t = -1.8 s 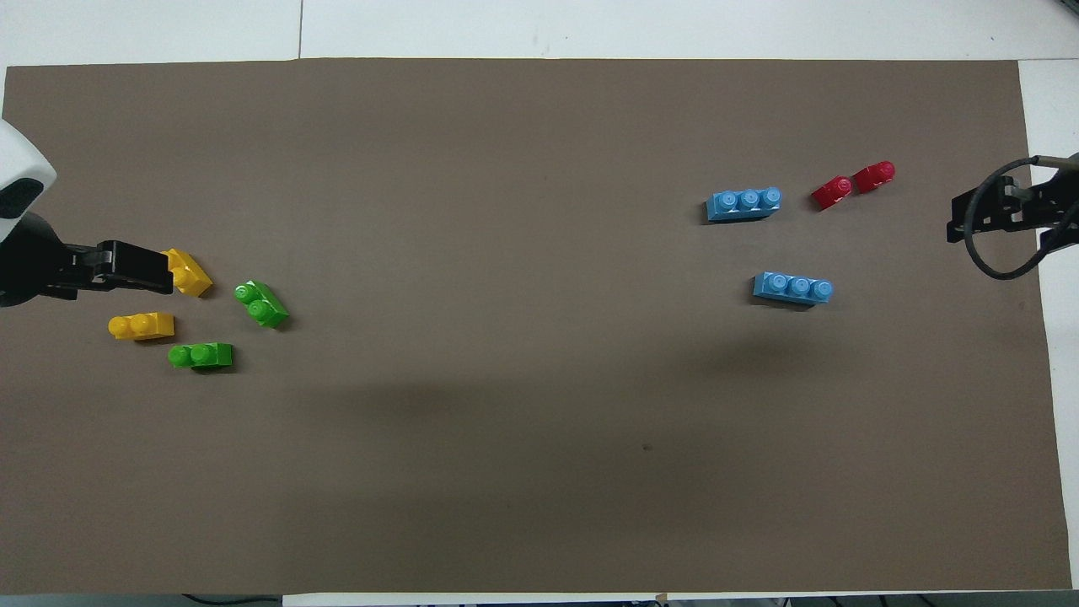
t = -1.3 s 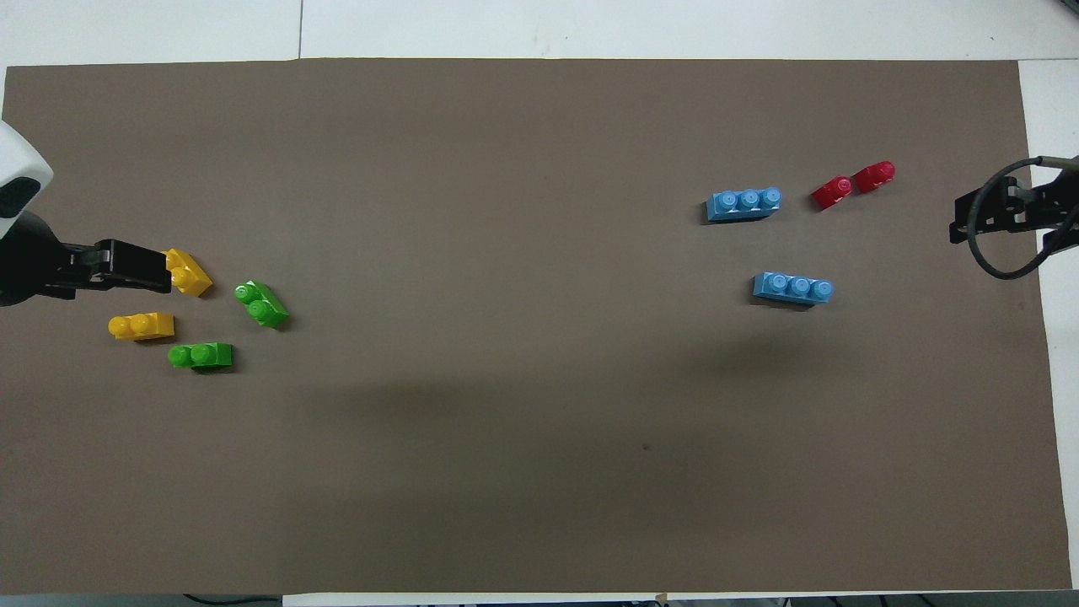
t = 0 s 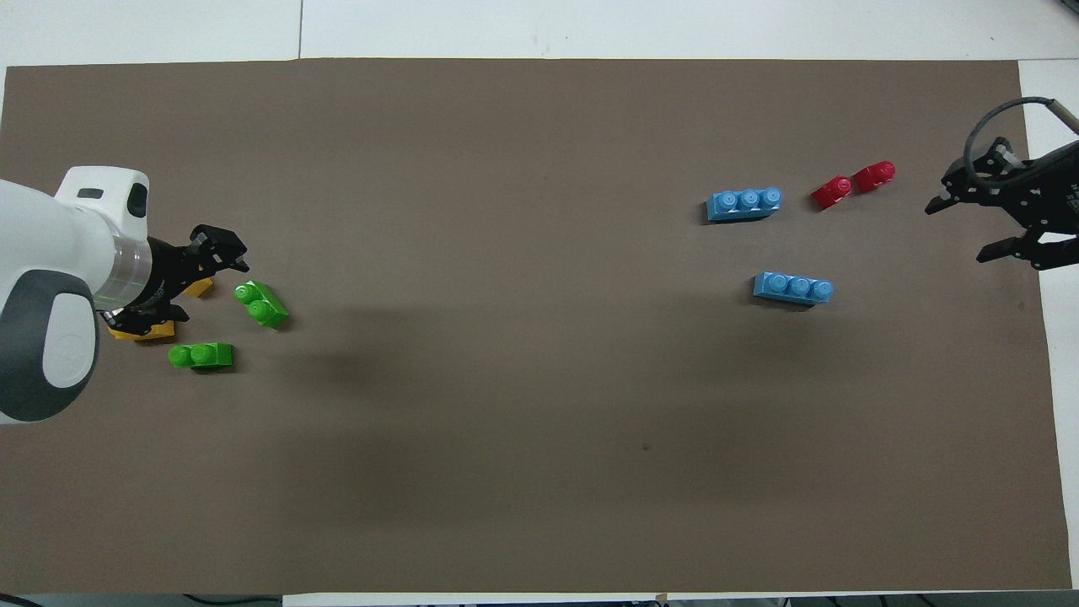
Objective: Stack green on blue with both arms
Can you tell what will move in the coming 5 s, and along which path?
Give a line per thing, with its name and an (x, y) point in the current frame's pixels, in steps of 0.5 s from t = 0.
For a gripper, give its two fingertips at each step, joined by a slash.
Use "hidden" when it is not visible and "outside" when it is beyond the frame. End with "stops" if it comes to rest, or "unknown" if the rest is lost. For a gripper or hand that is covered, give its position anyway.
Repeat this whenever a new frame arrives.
green toy brick: (261, 303) (261, 303) (261, 303) (261, 303) (261, 304) (260, 303) (256, 286) (291, 260) (349, 243) (372, 241) (385, 245)
blue toy brick: (744, 206) (744, 206) (744, 206) (744, 206) (744, 206) (744, 206) (744, 206) (744, 206) (746, 210) (745, 202) (681, 204)
robot's left gripper: (238, 263)/(183, 310) (259, 261)/(216, 310) (264, 264)/(222, 310) (269, 270)/(228, 314) (271, 275)/(234, 316) (261, 284)/(246, 300) (254, 266)/(239, 282) (294, 236)/(279, 257) (339, 223)/(330, 249) (364, 227)/(360, 254) (367, 228)/(363, 255)
robot's right gripper: (982, 252)/(932, 208) (906, 241)/(880, 188) (858, 208)/(846, 160) (800, 203)/(789, 158) (780, 200)/(771, 157) (764, 201)/(756, 159) (761, 213)/(751, 167) (766, 221)/(756, 176) (762, 231)/(752, 190) (768, 212)/(763, 191) (705, 195)/(703, 172)

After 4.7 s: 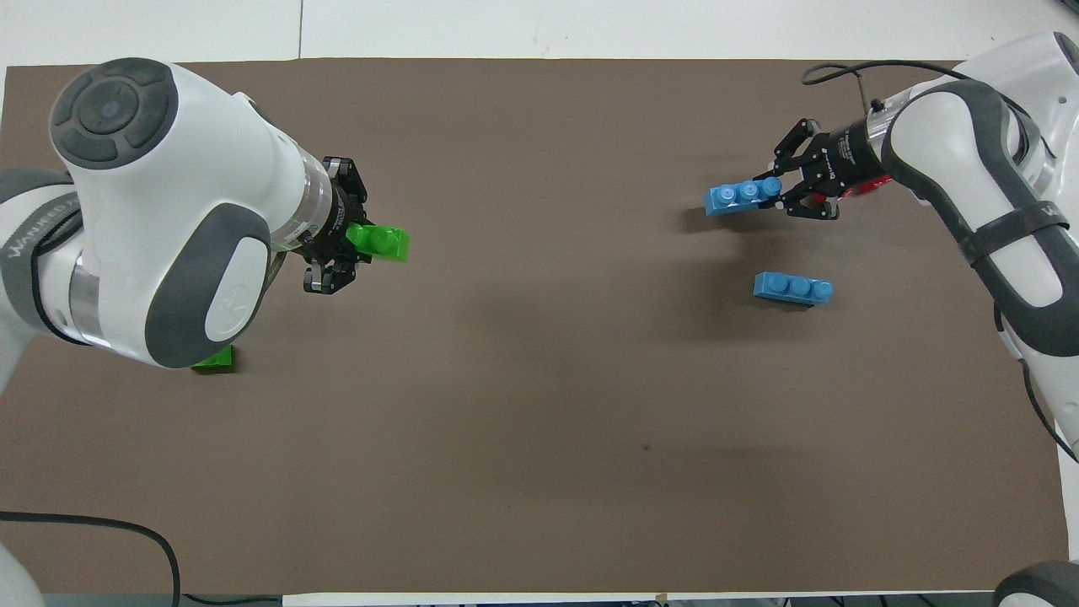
green toy brick: (378, 243) (391, 246) (405, 250) (441, 258) (463, 261) (479, 261) (491, 262) stops
blue toy brick: (744, 196) (633, 210) (522, 225) (502, 256) (507, 264) stops
robot's left gripper: (364, 227)/(361, 255) (370, 228)/(367, 256) (390, 235)/(387, 262) (424, 243)/(424, 270) (451, 251)/(450, 277) (465, 249)/(464, 274) (480, 245)/(479, 268) (488, 255)/(486, 277) (484, 246)/(482, 268) stops
robot's right gripper: (758, 203)/(753, 182) (652, 196)/(650, 174) (546, 234)/(544, 212) (515, 268)/(515, 246) (527, 274)/(526, 252) stops

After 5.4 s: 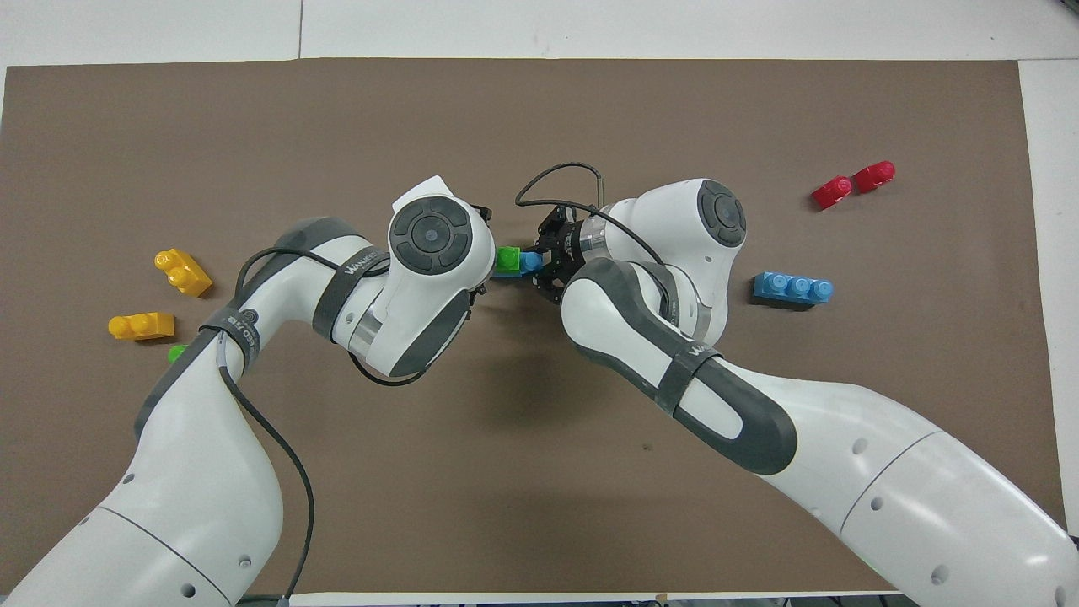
robot's left gripper: (479, 235)/(468, 293) (435, 224)/(421, 290) (361, 214)/(337, 285) (259, 223)/(204, 283) (194, 247)/(113, 273) (199, 259)/(114, 275) (181, 262)/(95, 273) (182, 269)/(95, 278) (175, 278)/(87, 288) stops
robot's right gripper: (528, 274)/(529, 253) (529, 282)/(529, 249) (541, 288)/(543, 231) (617, 245)/(619, 185) (758, 227)/(741, 162) (879, 243)/(827, 199) (977, 260)/(898, 244) (942, 284)/(856, 282) (917, 288)/(829, 292) (933, 296)/(844, 298) (948, 297)/(868, 295)

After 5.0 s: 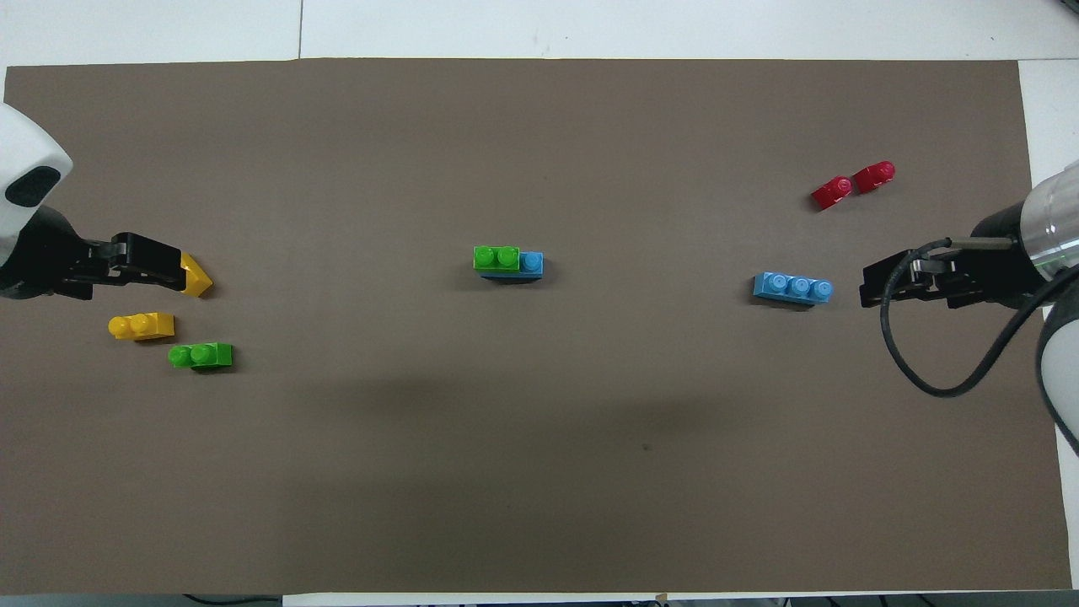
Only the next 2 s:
robot's right gripper: (948, 297)/(868, 296) (984, 290)/(900, 285) (1002, 290)/(908, 283) (1013, 290)/(917, 284) (1013, 290)/(918, 283)

